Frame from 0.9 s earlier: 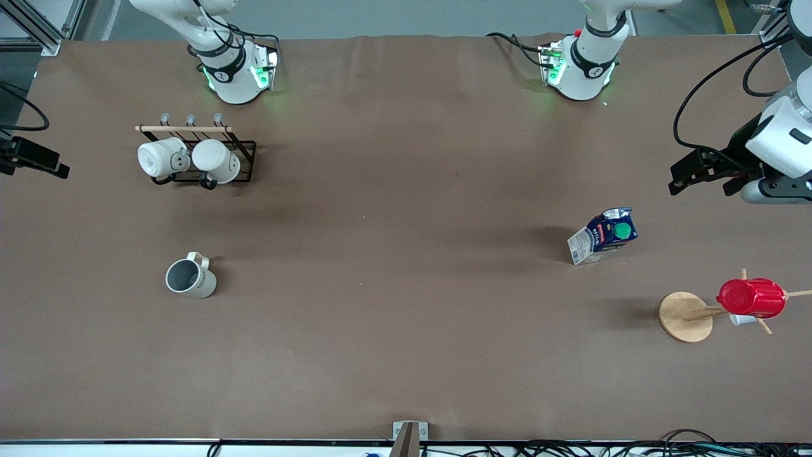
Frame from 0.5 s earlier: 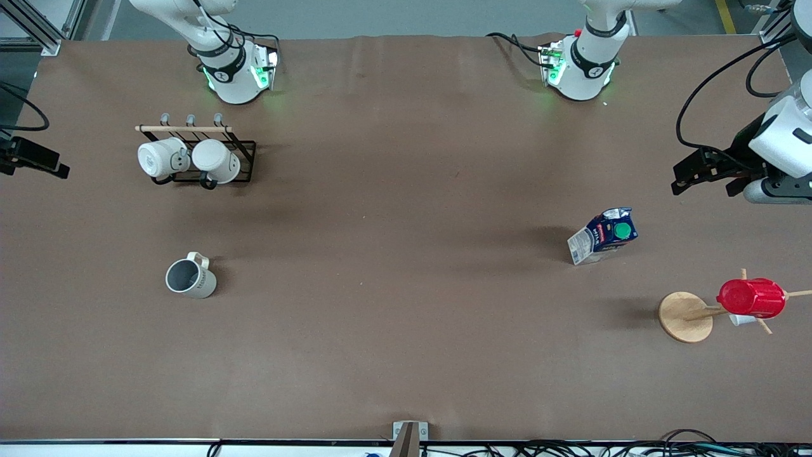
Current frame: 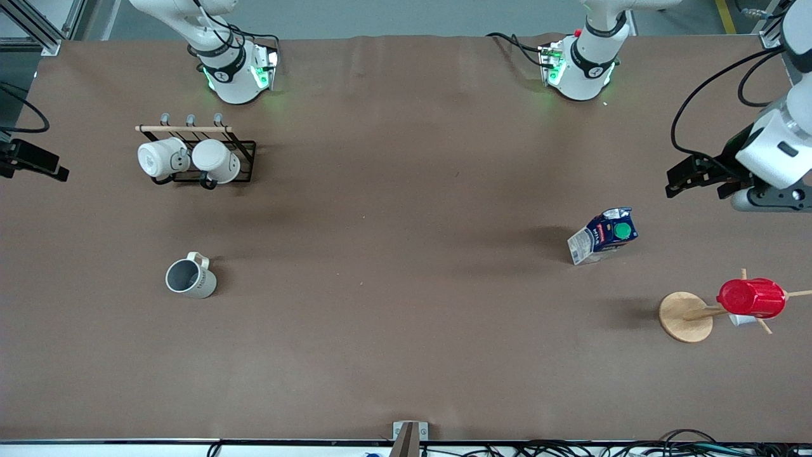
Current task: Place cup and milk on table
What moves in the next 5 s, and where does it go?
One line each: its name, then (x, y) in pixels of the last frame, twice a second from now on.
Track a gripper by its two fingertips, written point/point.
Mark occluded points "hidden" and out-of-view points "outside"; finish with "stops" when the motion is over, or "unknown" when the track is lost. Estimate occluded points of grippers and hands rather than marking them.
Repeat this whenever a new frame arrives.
grey mug: (190, 275) (190, 275) (190, 275) (190, 275) (190, 275) (190, 275) (244, 263) (309, 248) (405, 232) (432, 230) (434, 232)
blue and white milk carton: (601, 236) (601, 236) (601, 236) (601, 236) (601, 236) (601, 236) (603, 239) (603, 243) (588, 245) (576, 245) (534, 242)
robot's left gripper: (671, 190)/(720, 190) (648, 215)/(694, 215) (623, 223)/(664, 222) (613, 213)/(651, 212) (611, 215)/(650, 213) (609, 218)/(646, 217) (620, 224)/(636, 223) (615, 228)/(632, 228) (596, 228)/(609, 229) (585, 227)/(597, 227) (534, 222)/(547, 223)
robot's right gripper: (15, 173)/(65, 176) (50, 213)/(96, 215) (122, 261)/(160, 263) (145, 274)/(180, 275) (155, 277)/(185, 278) (171, 279)/(174, 279) (185, 266)/(187, 266) (295, 243)/(297, 244) (388, 229)/(390, 229) (415, 223)/(418, 223) (409, 224)/(427, 229)

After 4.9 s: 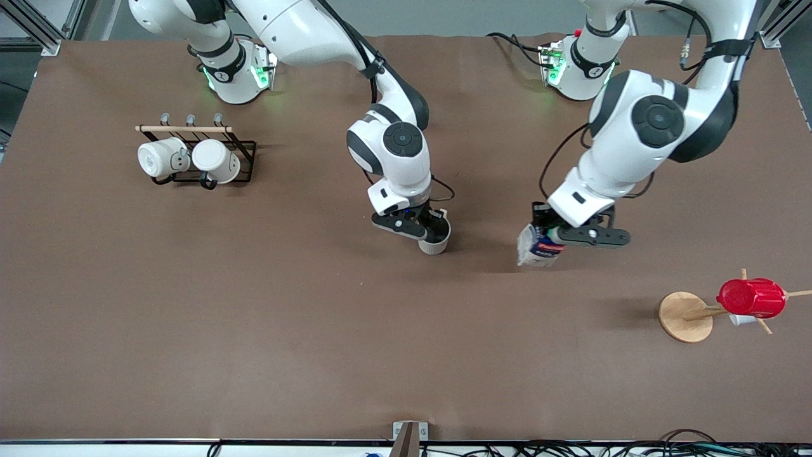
blue and white milk carton: (539, 244) (501, 235) (471, 226) stops
robot's left gripper: (544, 224)/(557, 224) (500, 217)/(513, 218) (473, 208)/(486, 210) (469, 212)/(482, 213) (473, 217)/(486, 218) (469, 219)/(488, 220) (461, 211)/(499, 212) (484, 207)/(526, 207) (566, 217)/(611, 217) (673, 181)/(723, 183) (689, 165)/(743, 167)
robot's right gripper: (410, 224)/(425, 229) (379, 209)/(409, 220) (205, 209)/(244, 221) (53, 199)/(100, 207) (51, 195)/(98, 199) (55, 193)/(103, 197) (57, 189)/(105, 193) (57, 183)/(105, 186) stops

